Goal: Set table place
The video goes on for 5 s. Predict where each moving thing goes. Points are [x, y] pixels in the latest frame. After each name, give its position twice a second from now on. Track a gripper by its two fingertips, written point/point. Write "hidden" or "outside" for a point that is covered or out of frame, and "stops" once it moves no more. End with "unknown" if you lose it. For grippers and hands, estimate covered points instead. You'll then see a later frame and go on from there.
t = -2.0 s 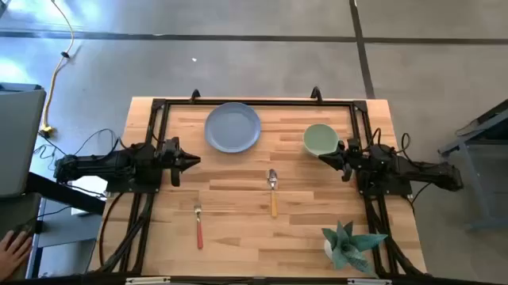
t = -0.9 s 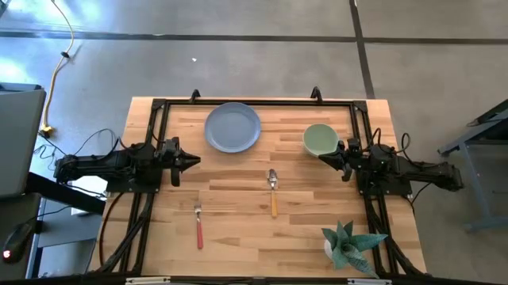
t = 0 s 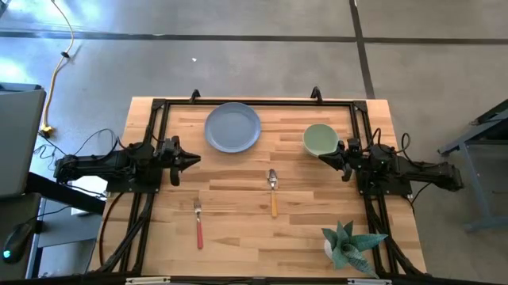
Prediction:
robot's left gripper: [201, 158]/[201, 160] [201, 159]/[201, 160] [200, 150]/[200, 151] [209, 149]/[210, 151] [219, 148]/[220, 150] [211, 145]/[212, 147] [205, 148]/[205, 150] stops
robot's right gripper: [319, 157]/[319, 157] [319, 153]/[319, 153] [330, 135]/[330, 135] [335, 118]/[335, 118] [314, 121]/[314, 121] [288, 150]/[288, 150] [275, 191]/[277, 190] [271, 199]/[278, 195] [270, 201]/[277, 198] [273, 198]/[273, 198] [295, 200]/[296, 200]

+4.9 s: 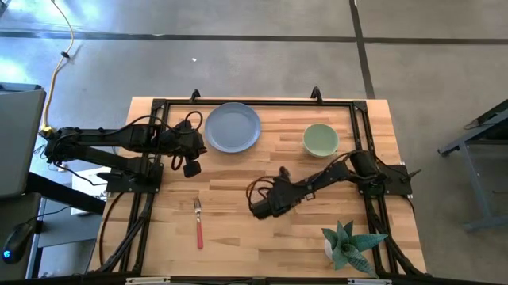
blue plate: [233, 127] [233, 127] [233, 127] [233, 127] [233, 127] [233, 127] [233, 127] [233, 127] [235, 129] [241, 135] [247, 157]
robot's left gripper: [206, 149]/[206, 151] [206, 150]/[206, 152] [207, 149]/[208, 151] [207, 148]/[207, 150] [209, 148]/[210, 150] [227, 163]/[227, 165] [239, 153]/[238, 164] [237, 147]/[238, 155] [236, 148]/[237, 157] [236, 153]/[236, 154] [247, 181]/[247, 181]
robot's right gripper: [291, 197]/[291, 197] [313, 197]/[314, 197] [320, 196]/[321, 196] [321, 194]/[323, 194] [314, 191]/[321, 191] [311, 170]/[318, 168] [312, 163]/[319, 160] [313, 159]/[320, 155] [315, 153]/[322, 150] stops

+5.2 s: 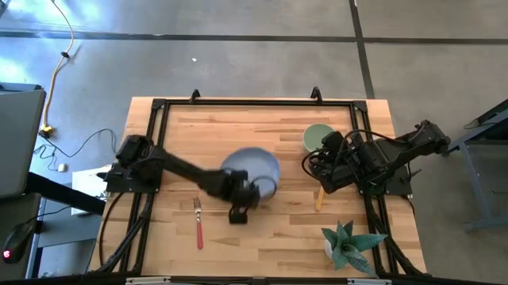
blue plate: [250, 175] [252, 203] stops
green bowl: [321, 140] [321, 140] [321, 140] [321, 140] [321, 140] [321, 140] [321, 140] [321, 140] [321, 140] [315, 140] [289, 146]
robot's left gripper: [247, 201]/[247, 201] [245, 232]/[245, 232] [248, 231]/[248, 231] [248, 228]/[247, 235] [246, 214]/[244, 228] [229, 185]/[232, 199] [222, 178]/[227, 192] [223, 171]/[228, 184] [223, 171]/[228, 184] [220, 169]/[225, 183] [205, 157]/[211, 170]
robot's right gripper: [317, 149]/[323, 144] [311, 151]/[318, 146] [309, 153]/[315, 148] [309, 153]/[315, 148] [309, 157]/[315, 151] [316, 149]/[321, 144] [306, 148]/[311, 144] [306, 151]/[310, 147] [304, 154]/[308, 150] [303, 154]/[303, 154] [278, 161]/[278, 161]

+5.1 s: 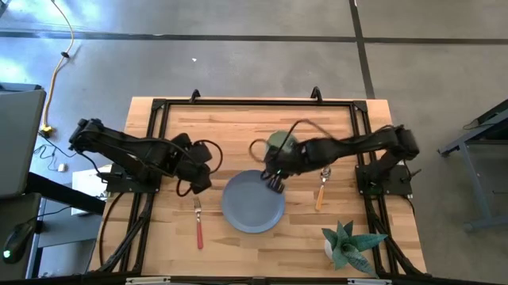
green bowl: [283, 148] [261, 182] [253, 197] [254, 200] [254, 202] [254, 202] [254, 202] [254, 202] [256, 200] [258, 197] [261, 194]
robot's left gripper: [200, 155]/[207, 168] [191, 152]/[197, 165] [190, 151]/[196, 165] [190, 151]/[196, 165] [190, 152]/[196, 165] [198, 178]/[200, 185] [212, 225]/[212, 225] [223, 232]/[223, 232] [224, 230]/[224, 230] [232, 223]/[232, 223] [237, 211]/[237, 211]
robot's right gripper: [272, 168]/[272, 168] [249, 207]/[249, 207] [252, 218]/[252, 218] [252, 221]/[252, 220] [250, 225]/[250, 219] [263, 191]/[263, 189] [273, 165]/[273, 165] [276, 151]/[276, 151] [306, 117]/[306, 117] [314, 110]/[314, 110] [313, 112]/[313, 112]

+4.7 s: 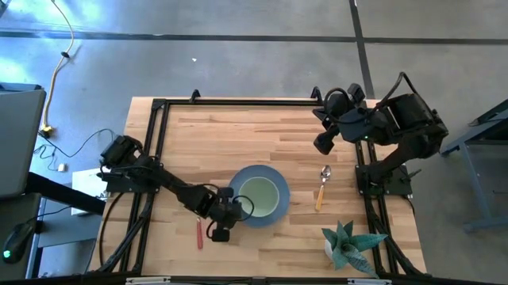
spoon with orange handle: [322, 188] [322, 188] [322, 188] hidden hidden [322, 188] [322, 188] hidden hidden [318, 178] [305, 184]
robot's left gripper: [234, 218]/[234, 219] [236, 213]/[236, 213] [225, 185]/[225, 185] [209, 153]/[209, 153] [201, 139]/[201, 139] stops
robot's right gripper: [313, 112]/[313, 112] [313, 112]/[313, 112] [309, 127]/[309, 127] [316, 166]/[316, 166] [314, 186]/[317, 186] [315, 196]/[324, 197] [315, 196]/[323, 198] [319, 196]/[320, 196] [318, 194]/[319, 194] [317, 189]/[318, 189] [308, 188]/[309, 187]

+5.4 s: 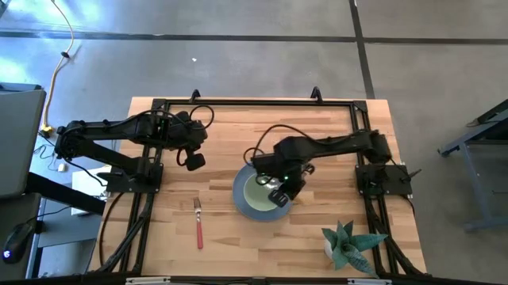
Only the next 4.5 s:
spoon with orange handle: [287, 192] [278, 196] [275, 192] [275, 193] [276, 192] [276, 192] [276, 192] [275, 196] stops
robot's left gripper: [203, 142]/[203, 142] [203, 142]/[203, 142] [203, 142]/[203, 142] [203, 142]/[203, 142] [203, 142]/[203, 142] [203, 142]/[203, 142] [203, 142]/[203, 142] [203, 142]/[203, 142] [200, 142]/[200, 142] [193, 170]/[193, 170]
robot's right gripper: [293, 198]/[293, 198] [285, 200]/[286, 200] [284, 198]/[284, 197] [283, 199]/[284, 199] [283, 197]/[284, 197] [283, 198]/[284, 197] [282, 198]/[284, 196] [282, 199]/[285, 195] [272, 184]/[276, 179] [273, 147]/[276, 140]

